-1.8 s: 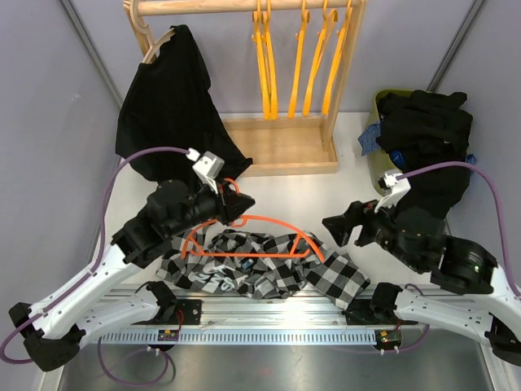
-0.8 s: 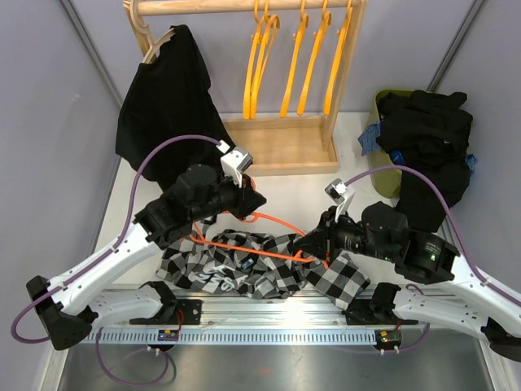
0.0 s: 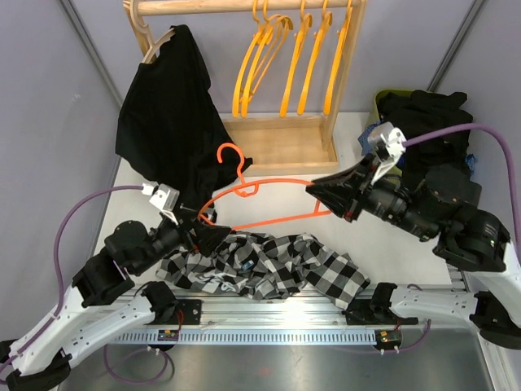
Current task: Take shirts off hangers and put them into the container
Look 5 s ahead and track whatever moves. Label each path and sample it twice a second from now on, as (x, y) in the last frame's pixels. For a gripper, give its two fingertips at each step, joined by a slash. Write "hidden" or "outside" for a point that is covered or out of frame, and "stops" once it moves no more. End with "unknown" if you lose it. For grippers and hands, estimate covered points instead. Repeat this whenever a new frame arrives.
orange plastic hanger: (260, 198) (227, 190) (236, 163) (245, 136) (230, 83) (233, 58) (248, 56) (251, 55) (250, 56) stops
black and white checkered shirt: (262, 262) (262, 262) (262, 262) (262, 262) (262, 262) (262, 262) (262, 262) (262, 262) (258, 263) (252, 265) (244, 266)
robot's left gripper: (209, 215)/(230, 227) (179, 227)/(203, 238) (157, 195)/(178, 204) (184, 231)/(206, 235) (188, 234)/(210, 237) (191, 237)/(212, 240) (191, 237)/(212, 240) (192, 234)/(213, 237) (189, 230)/(210, 234) (187, 230)/(208, 233) (185, 230)/(205, 234)
robot's right gripper: (307, 183)/(309, 180) (270, 158)/(273, 156) (302, 194)/(305, 192) (303, 142)/(306, 139) (253, 83)/(257, 82) (247, 54)/(252, 54) (264, 84)/(269, 84) (262, 102)/(302, 92) (273, 197)/(303, 183) (259, 280)/(284, 268) (204, 281)/(227, 267)

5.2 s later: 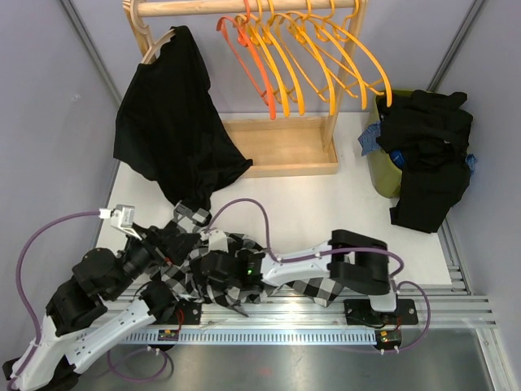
black and white checkered shirt: (240, 266) (240, 264) (277, 251) (329, 210) (378, 161) (428, 112) (445, 92) (437, 97) (430, 115) stops
robot's left gripper: (179, 229)/(199, 233) (167, 225)/(185, 230) (171, 225)/(190, 230) (182, 223)/(203, 228) (197, 220)/(218, 226) (194, 216)/(213, 222) (193, 219)/(212, 224) (204, 214)/(225, 221) (199, 218)/(218, 225) (181, 220)/(201, 228) (179, 220)/(199, 230)
robot's right gripper: (198, 283)/(222, 270) (225, 270)/(233, 267) (284, 255)/(284, 255) (367, 192)/(367, 192) (436, 158)/(436, 158) (490, 42)/(490, 42) outside (463, 57)/(463, 57) (413, 124)/(413, 124) (414, 97)/(434, 118) (379, 118)/(405, 122)

